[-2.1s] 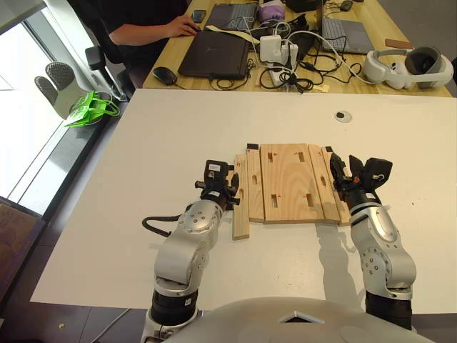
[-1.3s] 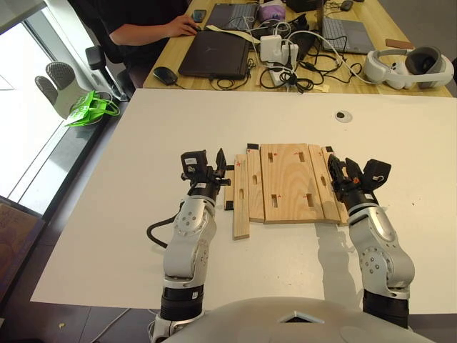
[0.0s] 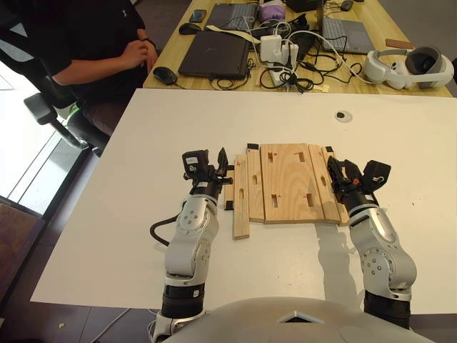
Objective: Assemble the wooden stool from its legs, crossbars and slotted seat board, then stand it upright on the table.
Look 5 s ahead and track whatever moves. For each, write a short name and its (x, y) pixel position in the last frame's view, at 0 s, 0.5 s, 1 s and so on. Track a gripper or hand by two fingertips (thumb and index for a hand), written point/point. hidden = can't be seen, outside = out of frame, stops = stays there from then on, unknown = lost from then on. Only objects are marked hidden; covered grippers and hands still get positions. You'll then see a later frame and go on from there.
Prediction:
slotted wooden seat board: (291, 183) (291, 183) (291, 183) (291, 183) (292, 183) (298, 182) (298, 182) (305, 181) stops
short wooden crossbar with black ends: (229, 188) (229, 188) (229, 188) (229, 188) (231, 188) (236, 187) (233, 187) (233, 180) (249, 94) (309, 121) (321, 148)
plain wooden leg: (241, 196) (241, 196) (241, 196) (241, 196) (243, 196) (252, 198) (252, 198) (255, 199) stops
wooden leg with black tip: (255, 183) (255, 183) (255, 183) (255, 183) (257, 183) (264, 184) (264, 184) (269, 181) stops
plain wooden leg: (323, 183) (323, 183) (323, 183) (323, 183) (325, 183) (331, 182) (331, 182) (337, 182) stops
wooden leg with black tip: (338, 185) (338, 185) (338, 185) (338, 185) (339, 185) (344, 184) (344, 184) (352, 182) stops
short wooden crossbar with black ends: hidden hidden hidden hidden hidden (353, 180) (353, 180) (361, 180) stops
left gripper: (201, 149)/(223, 147) (205, 193)/(226, 194) (211, 198)/(231, 202) (216, 197)/(234, 205) (213, 193)/(232, 201) (226, 194)/(244, 200) (229, 197)/(240, 201) (225, 190)/(234, 195) (229, 109)/(236, 114) (285, 109)/(289, 113) (302, 127)/(306, 131)
right gripper: (330, 156)/(346, 159) (333, 156)/(348, 160) (335, 156)/(351, 161) (335, 156)/(351, 161) (336, 154)/(351, 161) (336, 156)/(351, 161) (335, 158)/(351, 164) (337, 159)/(353, 165) (343, 110)/(360, 109) (352, 81)/(350, 64) (340, 122)/(336, 106)
hand on the left: (142, 42)/(147, 47) (125, 84)/(131, 90) (96, 82)/(105, 90) (76, 102)/(87, 110) (81, 108)/(93, 116) outside outside outside outside outside outside
hand on the right: (143, 62)/(149, 71) outside (110, 70)/(114, 79) (64, 52)/(69, 65) (90, 99)/(96, 102) outside outside outside outside outside outside

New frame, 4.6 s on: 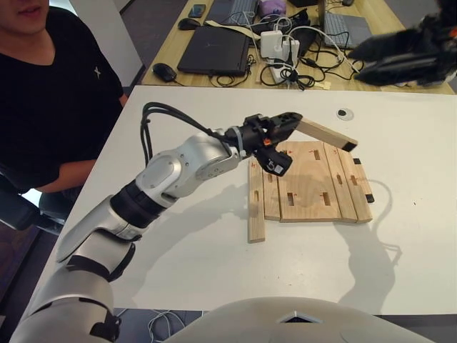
short wooden crossbar with black ends: (323, 133) (320, 152) (320, 159) (325, 160) (329, 161) (332, 157) (332, 123) (408, 135) (309, 98) (314, 104) (321, 99)
left gripper: (298, 114)/(302, 117) (303, 130)/(307, 135) (305, 135)/(310, 140) (310, 136)/(315, 141) (312, 137)/(317, 142) (309, 131)/(316, 136) (254, 63)/(265, 89) (201, 89)/(223, 90) (283, 107)/(311, 117) (293, 111)/(321, 122) (278, 119)/(303, 131)
right gripper: (353, 77)/(347, 56) (337, 134)/(334, 118) (322, 160)/(322, 139) (309, 162)/(313, 140) (304, 161)/(311, 145) (308, 161)/(316, 147) (313, 116)/(317, 109) (412, 115)/(418, 117) (312, 69)/(319, 70) (305, 84)/(311, 82) (327, 81)/(334, 81)

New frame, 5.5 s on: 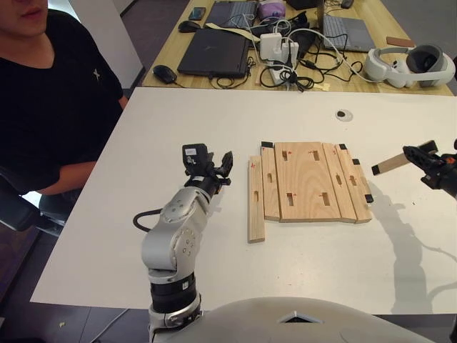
short wooden crossbar with black ends: (405, 158) (394, 158) (391, 166) (383, 170) (376, 165) (377, 161) (377, 163) (371, 163) (366, 163) (368, 164) (361, 159)
wooden leg with black tip: (353, 182) (353, 182) (353, 182) (353, 182) (352, 180) (358, 178) (358, 179) (355, 180) (351, 181) (353, 181) (342, 170)
left gripper: (210, 152)/(231, 151) (222, 154)/(242, 154) (226, 155)/(247, 154) (229, 155)/(250, 155) (233, 157)/(254, 156) (233, 157)/(254, 156) (233, 156)/(254, 154) stops
right gripper: (403, 148)/(409, 147) (393, 147)/(399, 146) (391, 156)/(396, 155) (383, 160)/(389, 160) (375, 156)/(381, 155) (372, 153)/(378, 151) (373, 153)/(379, 151) (361, 145)/(370, 143) (349, 138)/(361, 134) (366, 99)/(378, 97) (349, 126)/(361, 124)

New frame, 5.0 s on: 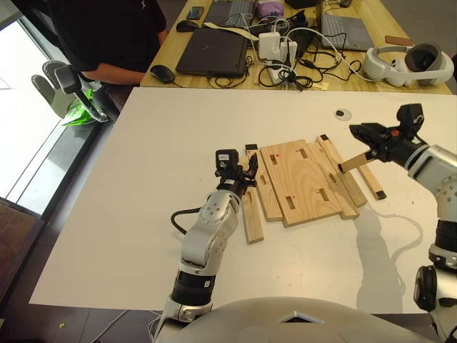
short wooden crossbar with black ends: (361, 159) (361, 160) (360, 160) (361, 160) (361, 160) (358, 158) (354, 156) (346, 159) (322, 174) stops
left gripper: (235, 154)/(256, 152) (235, 154)/(255, 153) (233, 153)/(253, 152) (233, 153)/(253, 153) (233, 155)/(254, 154) (233, 156)/(255, 155) (233, 156)/(255, 155) (232, 156)/(253, 156) (226, 158)/(247, 158) (229, 157)/(250, 156) (232, 156)/(252, 155)
right gripper: (349, 126)/(361, 124) (404, 49)/(418, 46) (385, 79)/(406, 73) (394, 78)/(416, 77) (395, 93)/(414, 97) (389, 87)/(406, 94) (365, 108)/(377, 111) (344, 153)/(353, 151) (378, 184)/(398, 180) (369, 186)/(387, 181) (360, 188)/(375, 182)

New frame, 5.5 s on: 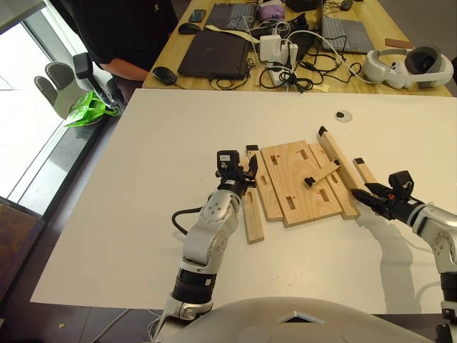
short wooden crossbar with black ends: (323, 174) (319, 140) (315, 106) (309, 131) (303, 141) (298, 117) (306, 126) (312, 141) (299, 127) (293, 116) (323, 131)
wooden leg with black tip: (342, 164) (337, 126) (332, 88) (314, 105) (303, 115) (304, 93) (307, 100) (311, 113) (309, 108) (306, 111) (335, 133)
left gripper: (235, 154)/(255, 154) (234, 153)/(254, 153) (232, 152)/(252, 152) (233, 74)/(265, 75) (242, 55)/(277, 57) (245, 87)/(277, 90) (235, 81)/(266, 83) (235, 80)/(266, 82) (252, 94)/(281, 98) (255, 98)/(282, 104) (220, 130)/(244, 131)
right gripper: (351, 190)/(364, 184) (351, 154)/(365, 147) (351, 119)/(365, 110) (347, 129)/(360, 117) (345, 126)/(360, 111) (346, 99)/(365, 85) (352, 103)/(371, 86) (354, 102)/(372, 85) (340, 75)/(357, 66) (331, 63)/(347, 60) (364, 86)/(377, 85)

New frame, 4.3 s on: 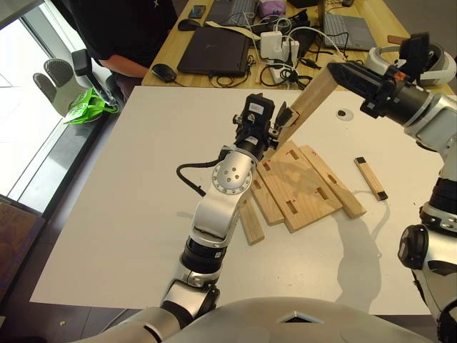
slotted wooden seat board: (296, 186) (296, 186) (296, 186) (297, 186) (293, 187) (275, 184) (273, 158) (274, 147) (275, 145) stops
short wooden crossbar with black ends: (288, 116) (307, 121) (343, 142) (354, 150) (349, 169) (314, 176) (300, 140) (294, 125) stops
plain wooden leg: (244, 201) (244, 201) (244, 201) (244, 201) (242, 202) (231, 206) stops
wooden leg with black tip: (258, 187) (258, 187) (258, 187) (258, 187) (254, 188) (240, 194) stops
wooden leg with black tip: (303, 109) (317, 121) (355, 145) (370, 148) (366, 164) (340, 162) (328, 138) (324, 128) stops
left gripper: (257, 96)/(285, 101) (242, 111)/(268, 114) (198, 151)/(219, 148) (191, 155)/(212, 150) (189, 156)/(210, 150) (190, 154)/(211, 149) (197, 149)/(218, 145) (200, 147)/(222, 144) (202, 147)/(223, 144) (204, 146)/(225, 144) (188, 149)/(209, 146)
right gripper: (328, 64)/(343, 61) (345, 69)/(359, 68) (387, 104)/(399, 103) (403, 112)/(415, 111) (399, 134)/(415, 132) (360, 137)/(379, 133) (345, 112)/(365, 113) (342, 92)/(361, 94) (347, 75)/(364, 76) (351, 59)/(367, 59) (248, 158)/(257, 140)

